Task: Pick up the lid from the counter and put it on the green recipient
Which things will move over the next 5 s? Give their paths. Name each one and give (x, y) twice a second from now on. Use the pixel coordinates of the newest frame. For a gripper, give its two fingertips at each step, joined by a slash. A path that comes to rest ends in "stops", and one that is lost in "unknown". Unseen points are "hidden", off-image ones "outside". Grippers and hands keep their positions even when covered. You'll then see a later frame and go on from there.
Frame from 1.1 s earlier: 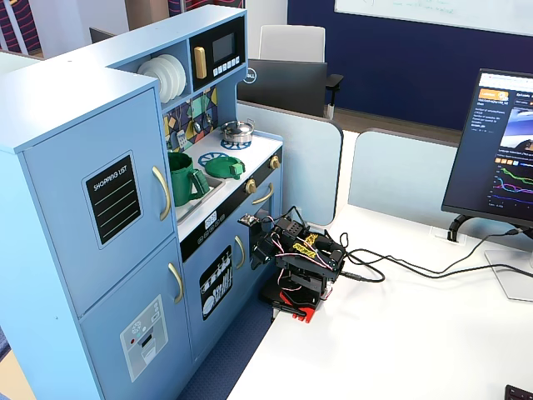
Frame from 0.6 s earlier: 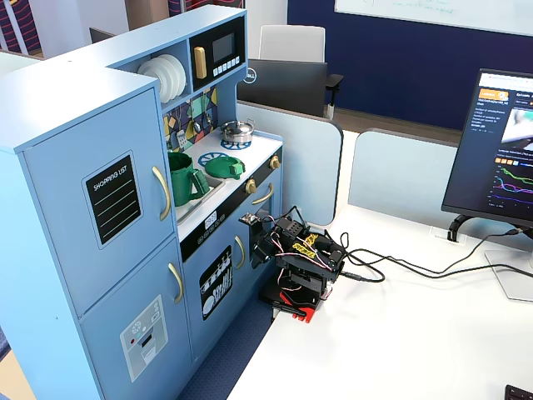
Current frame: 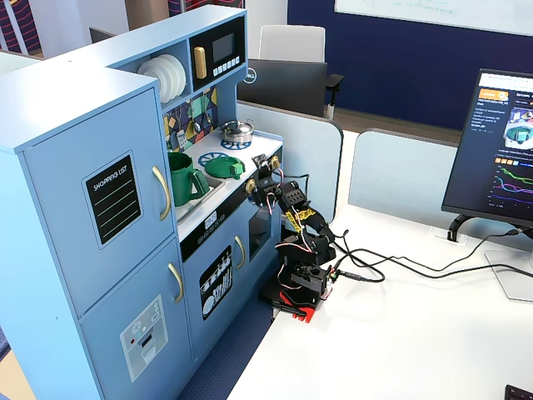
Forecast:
green lid: (224, 167) (224, 167) (224, 167) (224, 167) (216, 163) (198, 154) (180, 144) (178, 152) (179, 158) stops
black robot gripper: (248, 200)/(251, 198) (233, 173)/(236, 171) (225, 173)/(237, 166) (226, 172)/(238, 165) (222, 166)/(229, 162) (206, 157)/(213, 153) (190, 148)/(197, 144) (185, 155)/(194, 149) (193, 176)/(201, 169) (216, 212)/(222, 207) (240, 248)/(242, 245)

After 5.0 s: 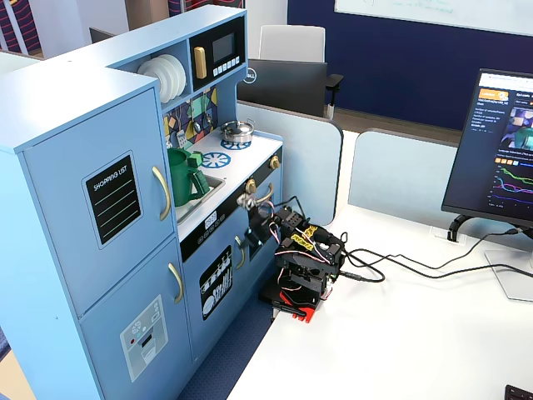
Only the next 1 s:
black robot gripper: (240, 248)/(242, 245) (245, 257)/(247, 254) (250, 266)/(252, 264)

